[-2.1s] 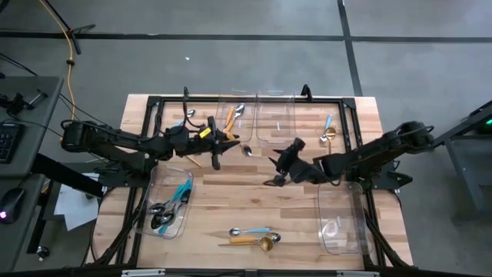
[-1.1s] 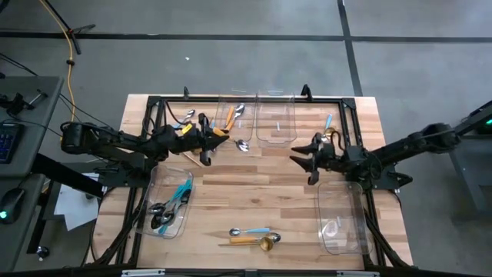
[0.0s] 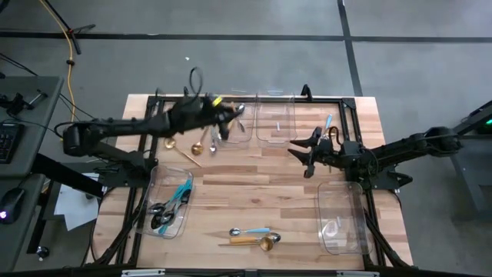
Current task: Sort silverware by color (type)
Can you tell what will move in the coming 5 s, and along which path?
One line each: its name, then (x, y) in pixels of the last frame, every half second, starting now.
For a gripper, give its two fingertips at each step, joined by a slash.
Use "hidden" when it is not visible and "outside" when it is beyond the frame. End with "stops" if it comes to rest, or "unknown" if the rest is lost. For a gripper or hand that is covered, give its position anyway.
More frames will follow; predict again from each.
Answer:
robot's left gripper: (239, 110)/(240, 112) (238, 91)/(239, 93) (239, 101)/(241, 102) (239, 106)/(240, 107) (239, 113)/(239, 114) (238, 115)/(240, 117) (238, 115)/(240, 117) (234, 110)/(239, 114) (241, 104)/(244, 109) (224, 130)/(224, 139) (220, 130)/(221, 138)
robot's right gripper: (288, 148)/(290, 141) (288, 143)/(290, 136) (289, 142)/(291, 136) (289, 142)/(291, 135) (288, 141)/(291, 135) (288, 142)/(290, 135) (288, 142)/(290, 136) (288, 142)/(290, 136) (288, 142)/(290, 136) (291, 137)/(293, 130) (291, 136)/(294, 130)

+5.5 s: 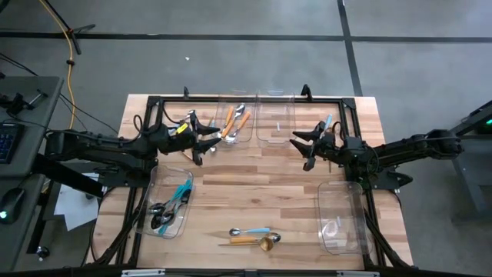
silver spoon with wooden handle: (255, 239) (255, 239) (255, 239) (255, 239) (255, 239) (255, 239) (255, 239) (255, 237) (255, 239) (255, 238) (256, 227)
robot's right gripper: (290, 139)/(292, 133) (290, 139)/(292, 133) (282, 148)/(283, 142) (282, 191)/(283, 187) (288, 228)/(290, 225) (282, 244)/(286, 240) (278, 240)/(283, 236) (277, 239)/(282, 235) (278, 237)/(279, 236) (278, 237)/(278, 237) (276, 229)/(276, 229)

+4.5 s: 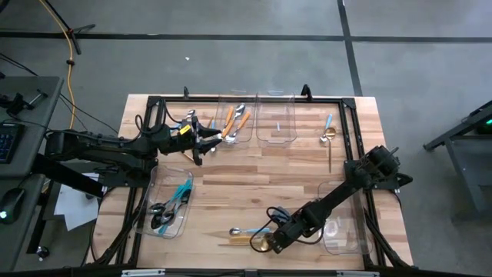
silver spoon with wooden handle: (255, 238) (256, 227) (261, 216) (265, 207) (257, 197) (252, 182) (260, 159) (258, 145) (259, 147) (260, 153) (261, 157)
robot's left gripper: (221, 132)/(222, 140) (221, 132)/(222, 140) (221, 133)/(222, 140) (221, 133)/(222, 140) (221, 133)/(222, 140) (222, 138)/(223, 146) (225, 143)/(225, 152) (229, 145)/(229, 154) (229, 145)/(229, 154) (237, 149)/(237, 156) (245, 157)/(246, 164)
robot's right gripper: (278, 237)/(278, 237) (276, 229)/(276, 229) (284, 208)/(284, 208) (283, 200)/(283, 200) (274, 190)/(274, 190) (271, 170)/(271, 170) (282, 150)/(282, 150) (282, 137)/(282, 137) (282, 136)/(282, 136) (279, 141)/(279, 141) (278, 143)/(278, 143)

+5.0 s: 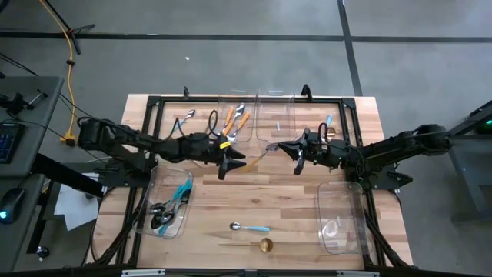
silver spoon with wooden handle: (261, 157) (262, 161) (262, 160) (262, 160) (262, 158) (257, 153) (229, 140) (213, 132) (213, 131) (213, 130) (216, 121)
robot's left gripper: (245, 157)/(246, 164) (254, 167)/(254, 173) (256, 169)/(256, 175) (258, 166)/(258, 171) (257, 168)/(257, 168) (256, 166)/(256, 166) (234, 146)/(234, 146) (218, 144)/(218, 144) (218, 143)/(218, 144) (218, 141)/(218, 142) (221, 136)/(221, 136)
robot's right gripper: (278, 143)/(278, 143) (278, 144)/(278, 144) (278, 143)/(278, 143) (278, 143)/(278, 143) (278, 144)/(278, 144) (285, 145)/(287, 138) (294, 145)/(297, 137) (283, 153)/(285, 143) stops

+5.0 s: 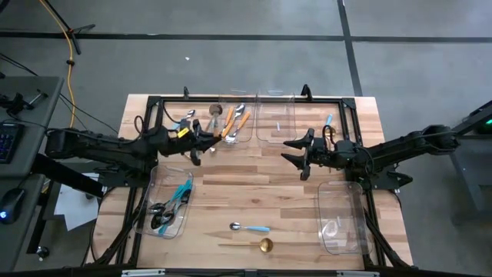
silver spoon with wooden handle: (216, 121) (238, 84) (236, 97) (234, 110) (234, 117) (234, 119) stops
robot's left gripper: (221, 136)/(221, 136) (235, 101)/(235, 101) (238, 112)/(239, 112) (233, 121)/(234, 121) (230, 125)/(231, 125) (230, 125)/(232, 125) (229, 124)/(231, 125) (228, 123)/(233, 125) (229, 123)/(234, 125) (233, 98)/(238, 100) (218, 92)/(222, 98)

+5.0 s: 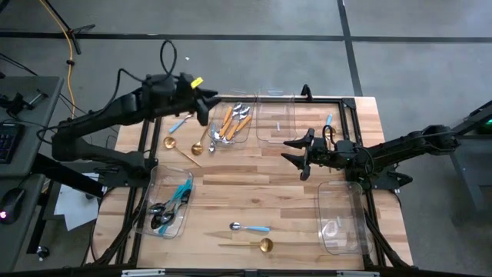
gold spoon: (331, 145) (331, 145) (331, 145) (331, 145) (331, 145) (331, 145) (331, 145) (331, 146) (330, 144) (326, 135) (294, 132)
robot's left gripper: (218, 92)/(222, 98) (232, 134)/(233, 141) (228, 145)/(229, 152) stops
robot's right gripper: (281, 153)/(283, 143) (282, 154)/(283, 144) (282, 154)/(283, 144) (280, 147)/(284, 139) (313, 131)/(322, 128) (327, 143)/(336, 143) (327, 146)/(336, 147) (331, 146)/(333, 146) (332, 146)/(332, 146) (325, 135)/(325, 135) (292, 132)/(292, 132)

